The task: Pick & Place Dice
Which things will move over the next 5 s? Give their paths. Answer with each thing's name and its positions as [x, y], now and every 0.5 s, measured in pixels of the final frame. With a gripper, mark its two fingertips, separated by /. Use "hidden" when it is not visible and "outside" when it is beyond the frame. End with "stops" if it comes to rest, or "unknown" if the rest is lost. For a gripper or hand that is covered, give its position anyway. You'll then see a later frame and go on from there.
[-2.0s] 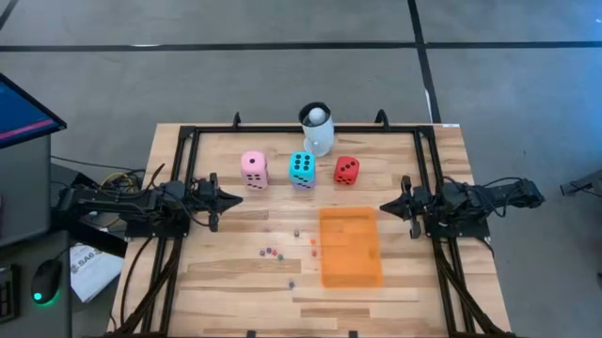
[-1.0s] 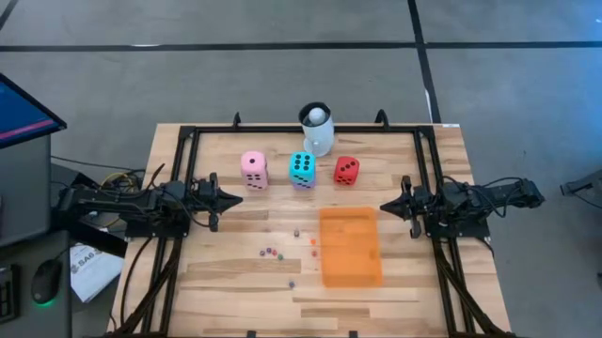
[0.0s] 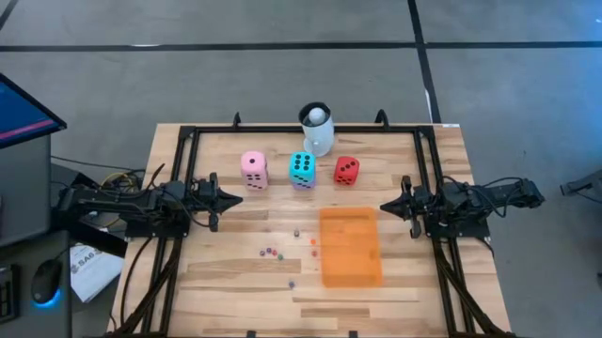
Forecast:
robot's left gripper: [243, 200]/[243, 200] [243, 200]/[243, 200] [243, 200]/[243, 200] [243, 199]/[243, 199] [241, 192]/[241, 192] [239, 188]/[239, 188] [247, 187]/[247, 187] [270, 189]/[270, 189] [287, 198]/[287, 198] [293, 216]/[293, 216] [296, 214]/[296, 214]
robot's right gripper: [381, 207]/[381, 207] [381, 207]/[381, 207] [381, 207]/[381, 207] [381, 207]/[381, 207] [381, 207]/[381, 207] [381, 206]/[381, 206] [384, 202]/[384, 202] [388, 185]/[388, 185] [397, 178]/[397, 178] stops

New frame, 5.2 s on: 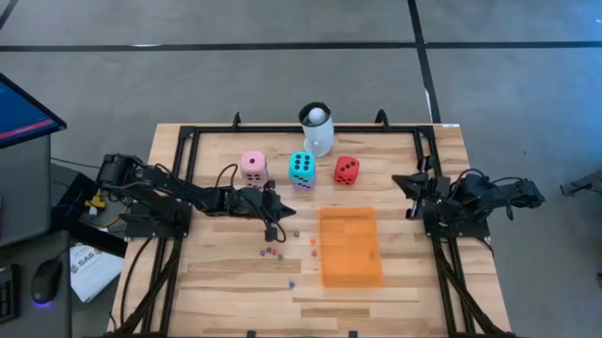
small grey die: [296, 233] [296, 233] [296, 233] [296, 233] [296, 233] [296, 233] [296, 233] [296, 233] [296, 233] [295, 227] [291, 214]
robot's left gripper: [296, 213]/[296, 213] [296, 208]/[296, 208] [296, 207]/[296, 210] [296, 205]/[296, 219] [296, 213]/[295, 229] [298, 222]/[298, 237] [299, 227]/[299, 241] [298, 229]/[299, 240] [298, 233]/[298, 237] [299, 233]/[299, 236] [299, 209]/[299, 212]

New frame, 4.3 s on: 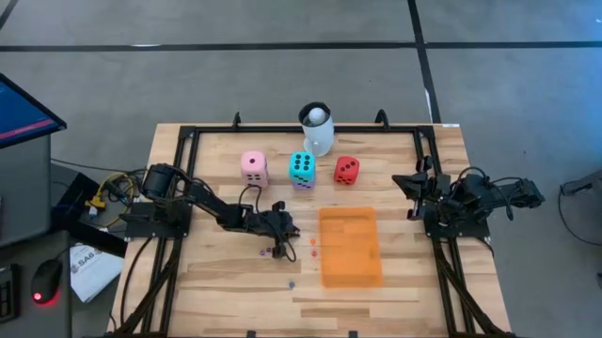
orange tray: [350, 247] [350, 247] [350, 247] [350, 247] [350, 247] [350, 247] [347, 249] [337, 253] [327, 256] [317, 258] [311, 259]
small grey die: [296, 233] [293, 219] [289, 206] [286, 195] stops
small orange die: [313, 241] [313, 241] [313, 241] [313, 241] [313, 241] [313, 241] [312, 242] [305, 243] [295, 244] [285, 245] [279, 246]
small red die: [314, 253] [314, 253] [314, 253] [314, 253] [314, 253] [314, 253] [313, 254] [307, 255] [297, 257] [288, 258] [282, 259]
robot's left gripper: [298, 233]/[298, 237] [300, 223]/[300, 226] [293, 196]/[293, 199] [289, 194]/[289, 197] stops
robot's right gripper: [394, 176]/[394, 176] [392, 178]/[392, 178] [389, 180]/[389, 180] [385, 185]/[385, 185] [379, 201]/[379, 201] [381, 212]/[381, 212] [369, 229]/[369, 229] [359, 236]/[359, 236] [369, 252]/[369, 252] [352, 256]/[352, 256] [341, 255]/[341, 255]

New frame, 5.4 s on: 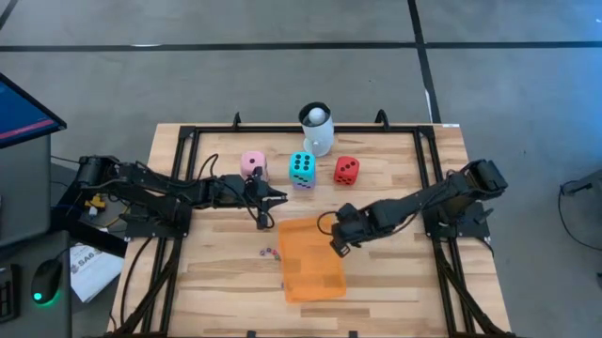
orange tray: [311, 259] [312, 259] [313, 258] [323, 252] stops
small grey die: [285, 197] [285, 197] [285, 197] [285, 197] [285, 197] [285, 197] [285, 197] [285, 197] [290, 205] [298, 212] [311, 217]
robot's left gripper: [287, 196]/[288, 200] [287, 196]/[288, 200] [287, 197]/[287, 200] [287, 197]/[287, 200] [287, 197]/[287, 200] [287, 197]/[287, 200] [287, 197]/[287, 200] [287, 197]/[287, 200] [290, 202]/[290, 205] [306, 212]/[306, 216] [307, 218]/[307, 226]
robot's right gripper: [347, 234]/[347, 234] [332, 237]/[332, 237] [332, 239]/[332, 239] [344, 235]/[344, 235] [339, 223]/[339, 223] [342, 218]/[342, 218] [333, 223]/[333, 223] [347, 212]/[347, 212] [361, 202]/[361, 202] [364, 198]/[364, 198] [364, 198]/[364, 198]

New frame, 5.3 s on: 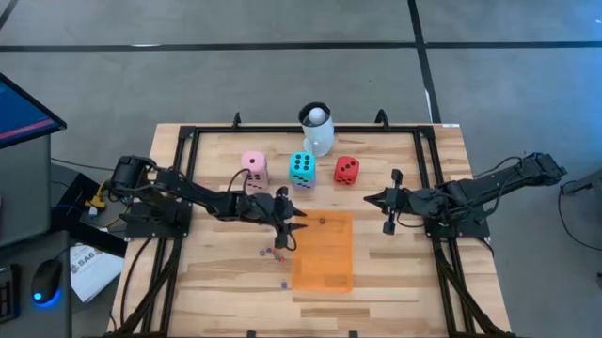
robot's left gripper: [307, 217]/[307, 225] [297, 215]/[297, 219] [277, 238]/[276, 240] [264, 246]/[264, 246] [259, 243]/[259, 246] [259, 239]/[259, 250] [261, 243]/[261, 254] [268, 252]/[266, 262] stops

